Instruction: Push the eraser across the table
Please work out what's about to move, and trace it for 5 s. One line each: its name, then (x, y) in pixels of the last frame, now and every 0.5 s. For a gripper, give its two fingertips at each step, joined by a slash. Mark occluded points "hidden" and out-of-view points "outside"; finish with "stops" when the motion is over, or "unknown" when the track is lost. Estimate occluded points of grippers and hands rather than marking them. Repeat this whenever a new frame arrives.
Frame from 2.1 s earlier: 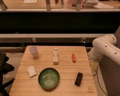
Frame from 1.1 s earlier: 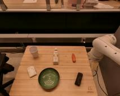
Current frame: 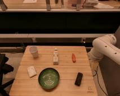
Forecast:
robot's right gripper: (93, 69)/(89, 56) (91, 73)/(88, 60) (90, 76)/(87, 63) (88, 78)/(85, 65) (88, 79)/(85, 66) (88, 80)/(85, 67) (88, 80)/(84, 68) (86, 78)/(85, 72) (84, 75)/(84, 74) (85, 76)/(85, 75) (83, 76)/(83, 75)

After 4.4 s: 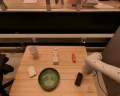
black eraser: (79, 79) (78, 80) (78, 80) (78, 80) (77, 80) (76, 80) (76, 81) stops
robot's right gripper: (84, 75)/(84, 75) (83, 76)/(83, 75) (81, 76)/(81, 75) (79, 76)/(79, 76) (78, 76)/(78, 76) (77, 77)/(76, 76) (77, 77)/(76, 76) stops

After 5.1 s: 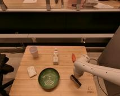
black eraser: (76, 81) (76, 82) (75, 82) (75, 82) (72, 85) stops
robot's right gripper: (76, 77)/(76, 76) (76, 77)/(76, 76) (76, 77)/(75, 77) (75, 77)/(75, 77) (74, 77)/(74, 77) (74, 78)/(73, 77) (73, 78)/(73, 77) stops

